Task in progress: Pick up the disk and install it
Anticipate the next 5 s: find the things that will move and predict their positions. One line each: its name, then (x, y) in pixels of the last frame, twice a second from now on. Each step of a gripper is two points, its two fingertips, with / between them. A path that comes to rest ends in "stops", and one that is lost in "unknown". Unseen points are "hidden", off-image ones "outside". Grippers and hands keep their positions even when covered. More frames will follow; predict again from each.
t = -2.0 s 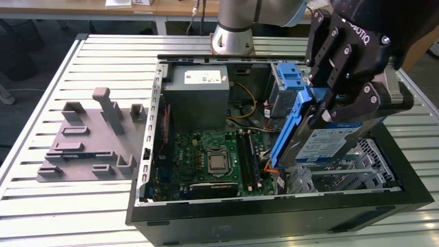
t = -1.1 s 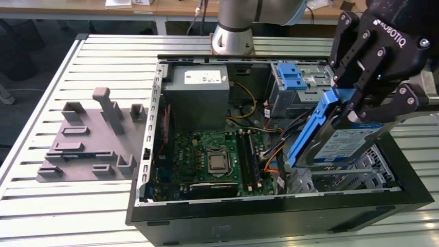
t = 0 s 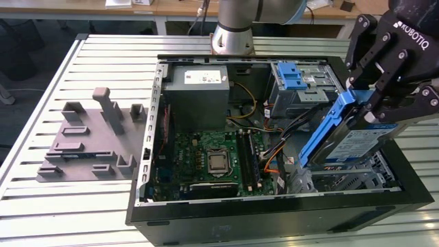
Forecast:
gripper: (347, 108)/(356, 125) (351, 108)/(361, 125) (352, 109)/(362, 125) (353, 109)/(362, 126) (354, 109)/(364, 126) (356, 109)/(366, 126) (355, 110)/(365, 127) (354, 111)/(364, 128) (353, 113)/(362, 129) (351, 115)/(360, 131) (350, 117)/(359, 133)

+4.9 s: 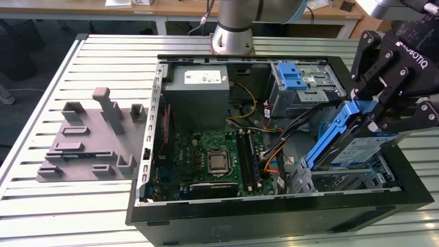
hard disk in blue caddy: (361, 137) (360, 138) (358, 139) (357, 140) (355, 141) (354, 143) (351, 145) (337, 165) (328, 176) stops
gripper: (350, 116)/(359, 133) (349, 118)/(358, 134) (348, 119)/(356, 136) (347, 121)/(355, 137) (345, 123)/(353, 139) (344, 125)/(352, 141) (341, 128)/(349, 144) (339, 131)/(347, 147) (336, 132)/(345, 152) (335, 139)/(341, 151) (336, 147)/(336, 147)

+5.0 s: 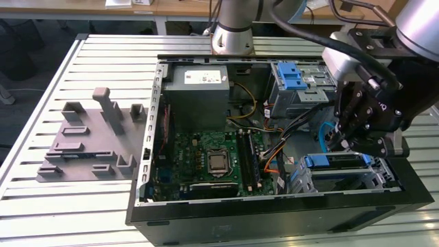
gripper: (336, 147)/(336, 147) (334, 149)/(334, 149) (333, 150)/(334, 150) (333, 151)/(333, 151) (334, 151)/(334, 151) (339, 150)/(339, 151) (344, 150)/(344, 151) (345, 149)/(345, 149) (347, 146)/(347, 146) (354, 144)/(354, 144) (358, 142)/(358, 142)

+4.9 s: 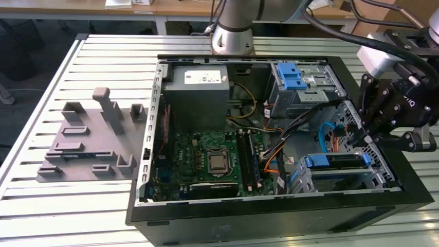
gripper: (358, 142)/(358, 143) (357, 142)/(357, 142) (356, 140)/(356, 140) (355, 139)/(355, 139) (355, 136)/(356, 136) (354, 131)/(354, 131) (353, 127)/(353, 127) (353, 123)/(354, 124) (352, 120)/(353, 124) (351, 121)/(354, 128) (350, 121)/(353, 128)

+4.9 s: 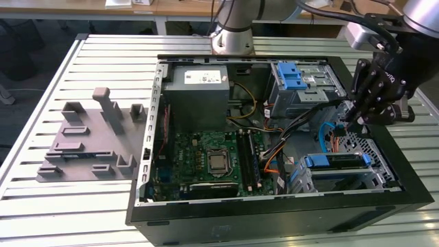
gripper: (350, 121)/(353, 128) (350, 122)/(352, 128) (351, 124)/(352, 127) (351, 126)/(353, 129) (352, 129)/(353, 131) (352, 130)/(354, 133) (352, 133)/(353, 135) (350, 135)/(352, 138) (352, 139)/(354, 142) (354, 142)/(355, 145) (354, 144)/(356, 147)

